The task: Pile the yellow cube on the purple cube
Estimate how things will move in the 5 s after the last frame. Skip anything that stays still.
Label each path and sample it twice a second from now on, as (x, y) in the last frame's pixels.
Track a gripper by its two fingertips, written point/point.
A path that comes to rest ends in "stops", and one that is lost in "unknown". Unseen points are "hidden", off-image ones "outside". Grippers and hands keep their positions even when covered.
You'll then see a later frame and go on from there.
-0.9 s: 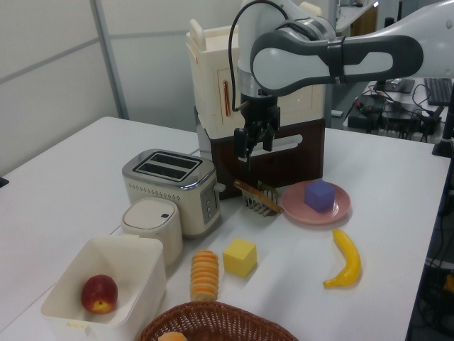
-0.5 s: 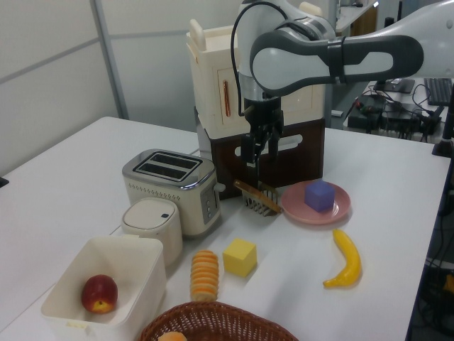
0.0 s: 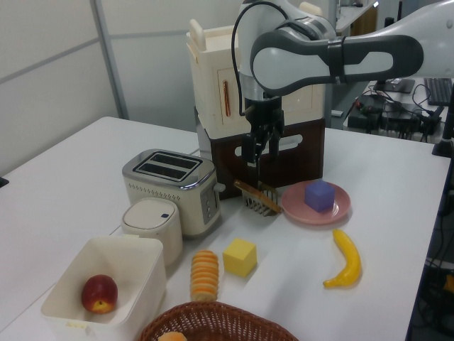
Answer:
yellow cube: (240, 257) (240, 257) (240, 257) (240, 257) (240, 257) (240, 257) (240, 257) (240, 257) (239, 253) (261, 206) (292, 167)
gripper: (273, 155)/(255, 173) (260, 183)/(241, 203) (250, 211)/(233, 232) (246, 225)/(230, 249) (244, 231)/(229, 255) (246, 233)/(231, 258) (247, 236)/(233, 261) (248, 240)/(235, 264) (246, 244)/(237, 260) (255, 196)/(242, 210) (305, 154)/(290, 164)

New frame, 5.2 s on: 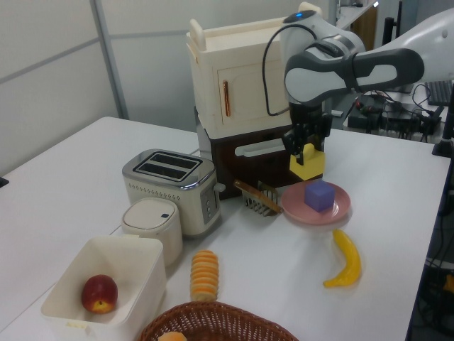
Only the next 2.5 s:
yellow cube: (307, 162) (324, 171) (320, 177) stops
gripper: (318, 154)/(302, 162) (333, 165)/(318, 172) (330, 169)/(315, 177) (334, 167)/(309, 179) (323, 152)/(296, 163) (260, 168)/(236, 187)

